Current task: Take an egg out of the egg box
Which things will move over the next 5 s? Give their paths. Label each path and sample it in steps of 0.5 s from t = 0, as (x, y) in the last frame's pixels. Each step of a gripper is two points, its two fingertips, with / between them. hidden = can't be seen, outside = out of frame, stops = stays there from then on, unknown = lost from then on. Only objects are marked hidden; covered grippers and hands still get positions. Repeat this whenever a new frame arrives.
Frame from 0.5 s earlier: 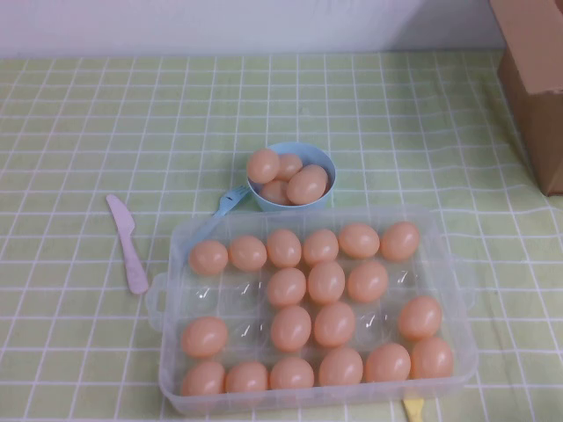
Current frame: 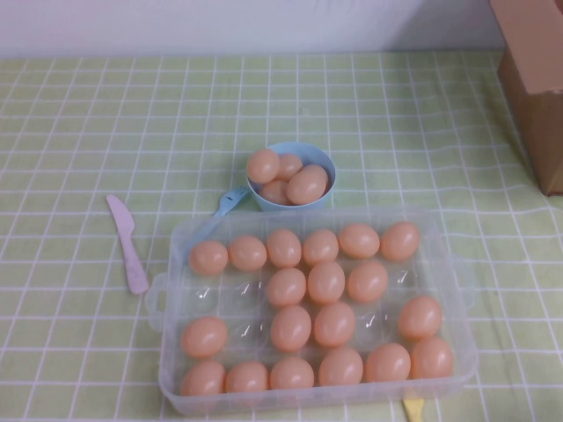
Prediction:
robot's left gripper: outside outside outside outside (24, 353)/(24, 353) (58, 288)/(58, 288) (182, 244)/(182, 244) (203, 292)/(237, 320) (197, 312)/(219, 352) (201, 310)/(221, 347) (199, 315)/(218, 350)

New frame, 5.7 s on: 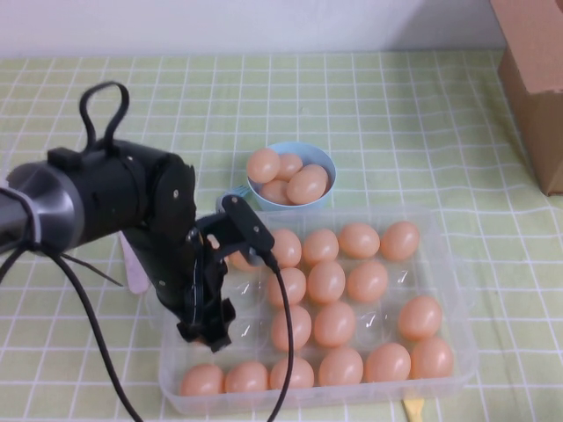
brown egg: (202, 326) hidden (301, 155) (303, 153) (304, 150) stops
robot's left gripper: (202, 314)/(215, 339) (246, 163)/(270, 182) (295, 140)/(317, 154) (287, 138)/(318, 157) (289, 113)/(301, 121) (225, 127)/(225, 128) (191, 162)/(191, 162) (108, 211)/(109, 211) outside outside outside

